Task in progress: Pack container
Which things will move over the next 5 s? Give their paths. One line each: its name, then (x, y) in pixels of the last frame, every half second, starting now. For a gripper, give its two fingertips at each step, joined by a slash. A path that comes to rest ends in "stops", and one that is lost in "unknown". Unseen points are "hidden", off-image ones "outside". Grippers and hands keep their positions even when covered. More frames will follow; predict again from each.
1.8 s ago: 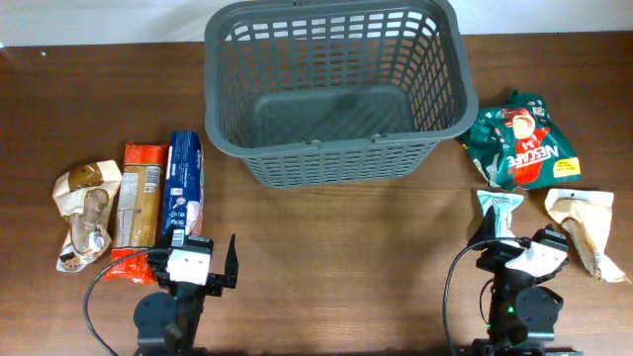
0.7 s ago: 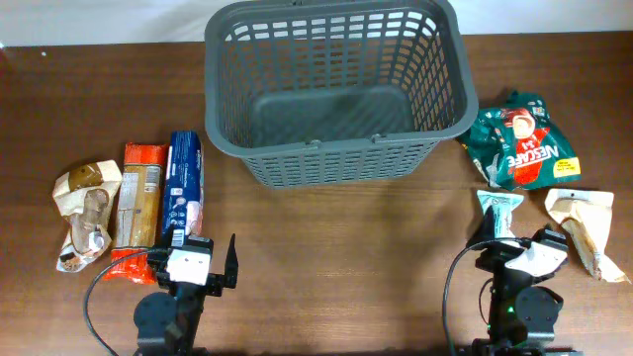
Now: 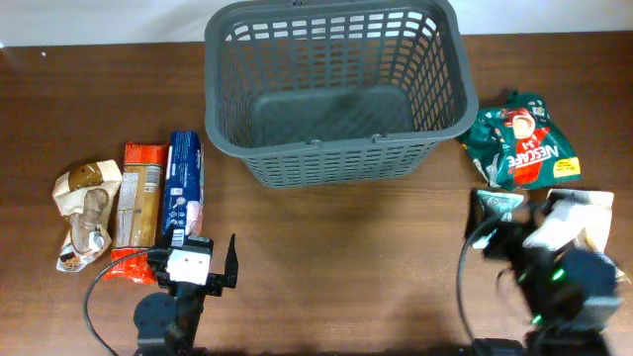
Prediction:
green Nescafe bag: (519, 144) (519, 144) (518, 144) (522, 140) (545, 118) (567, 97) (542, 72) (379, 64) (333, 96) (334, 115) (332, 116)
robot's right gripper: (476, 189)/(527, 198) (511, 91)/(572, 104) (517, 108)/(571, 110) (479, 134)/(525, 125) (480, 152)/(516, 145) (529, 144)/(530, 144) (554, 26)/(554, 26) (347, 45)/(347, 44) (328, 94)/(328, 93) (343, 70)/(374, 45) (596, 90)/outside

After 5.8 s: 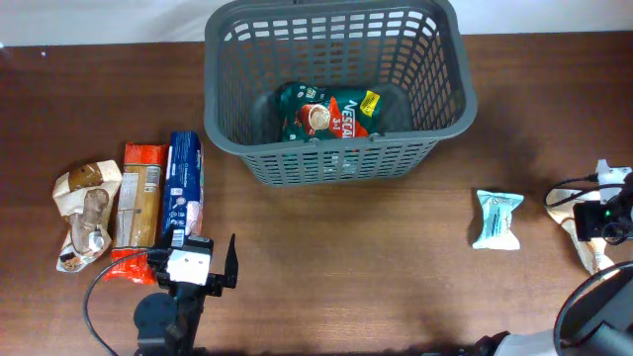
plain beige pouch: (587, 228) (585, 226) (615, 122) (523, 100) (400, 98) (327, 98) stops
small teal packet: (497, 220) (497, 220) (497, 220) (497, 220) (497, 220) (497, 220) (497, 220) (498, 220) (499, 221) (509, 121) (491, 49)
robot's right gripper: (583, 231)/(628, 230) (579, 239)/(595, 240) (610, 155)/(610, 155) (409, 8)/(410, 8) (331, 71)/(331, 71) (342, 74)/(370, 47) (578, 95)/(628, 95) (493, 190)/(528, 192) (485, 215)/(503, 217) (525, 137)/(527, 137) (393, 29)/(395, 27)

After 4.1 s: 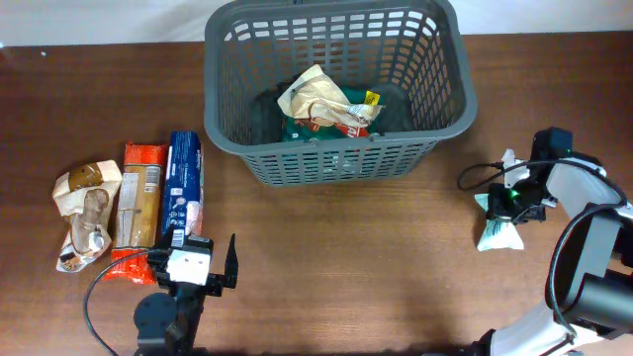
small teal packet: (500, 222) (513, 85) (474, 56) (409, 80) (378, 91) (386, 89) stops
blue tissue multipack: (183, 197) (183, 197) (183, 197) (183, 197) (183, 197) (183, 197) (183, 197) (183, 197) (183, 197) (181, 196) (146, 119)
robot's left gripper: (179, 227)/(231, 235) (179, 227)/(231, 235) (179, 227)/(231, 235) (179, 227)/(231, 235) (179, 227)/(231, 235) (179, 226)/(231, 235) (149, 229)/(206, 225) (118, 164)/(170, 150) (149, 173)/(190, 166) (172, 194)/(202, 190) (169, 149)/(173, 149)
robot's right gripper: (492, 216)/(494, 216) (538, 70)/(540, 70) (366, 34)/(367, 32) (337, 86)/(349, 71) (437, 11)/outside (554, 75)/(605, 92) (523, 115)/(569, 134) stops

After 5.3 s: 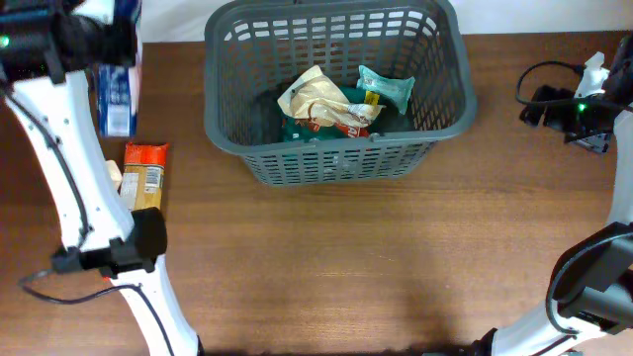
blue tissue multipack: (120, 59) (253, 33) (325, 62) (312, 77) (310, 76) (310, 76) (310, 76) (310, 76) (310, 76) (310, 73) (311, 70)
orange spaghetti pack: (139, 213) (139, 213) (139, 213) (139, 213) (139, 213) (139, 213) hidden hidden hidden hidden (327, 98)
robot's left gripper: (123, 26)/(130, 27) (305, 0)/(309, 8) (321, 68)/(322, 74) outside/(278, 48) (77, 127)/(137, 143) (108, 204)/(152, 200) (131, 218)/(158, 215) (151, 167)/(153, 167) outside (319, 63)/(320, 65) (286, 29)/(311, 78)

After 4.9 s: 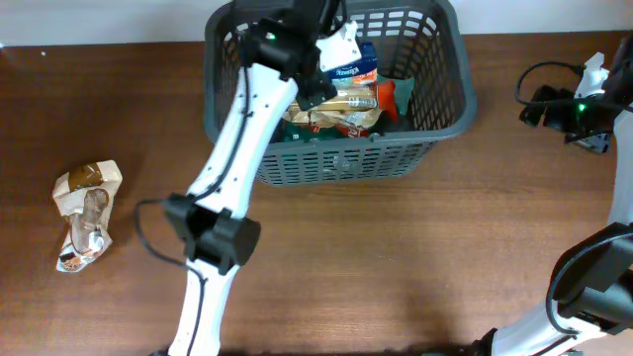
cream and brown windowed bag: (86, 213) (86, 213) (86, 213) (87, 212) (87, 203) (77, 125) (135, 39) (254, 66) (350, 87) stops
robot's left gripper: (295, 38)/(317, 86) (49, 32)/(131, 71) (65, 224)/(115, 211) (69, 237)/(114, 220) (86, 239)/(106, 231) (69, 137)/(70, 137) outside (307, 59)/(310, 65) (266, 21)/(303, 64) (3, 52)/(89, 50) outside/(69, 66)
robot's right gripper: (522, 116)/(567, 135) (522, 116)/(567, 135) (522, 116)/(567, 135) (522, 116)/(567, 135) (522, 116)/(567, 135) (522, 116)/(567, 135) (522, 116)/(567, 135) (522, 116)/(567, 135) (522, 116)/(567, 135) (522, 116)/(567, 135) (486, 109)/(533, 121)

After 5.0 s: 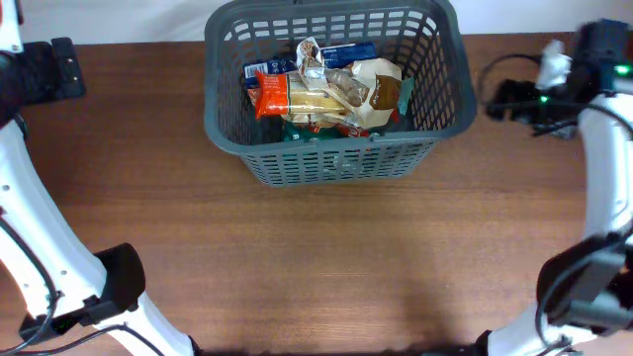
grey plastic basket: (339, 89) (315, 88) stops
green Nescafe bag: (330, 117) (315, 119) stops
plain beige pouch: (330, 112) (315, 114) stops
orange spaghetti pack: (326, 99) (314, 100) stops
robot's left gripper: outside/(69, 66) outside/(70, 66) outside/(70, 66) outside/(71, 66) outside/(71, 66) outside/(71, 66) outside/(71, 66) (17, 120)/(92, 109) (107, 89)/(182, 94) (145, 192)/(207, 193) (161, 214)/(217, 216)
robot's right gripper: (486, 109)/(533, 121) (442, 162)/(495, 160) (487, 242)/(548, 238) (523, 188)/(597, 197) (490, 212)/(550, 221) (485, 217)/(542, 226) stops

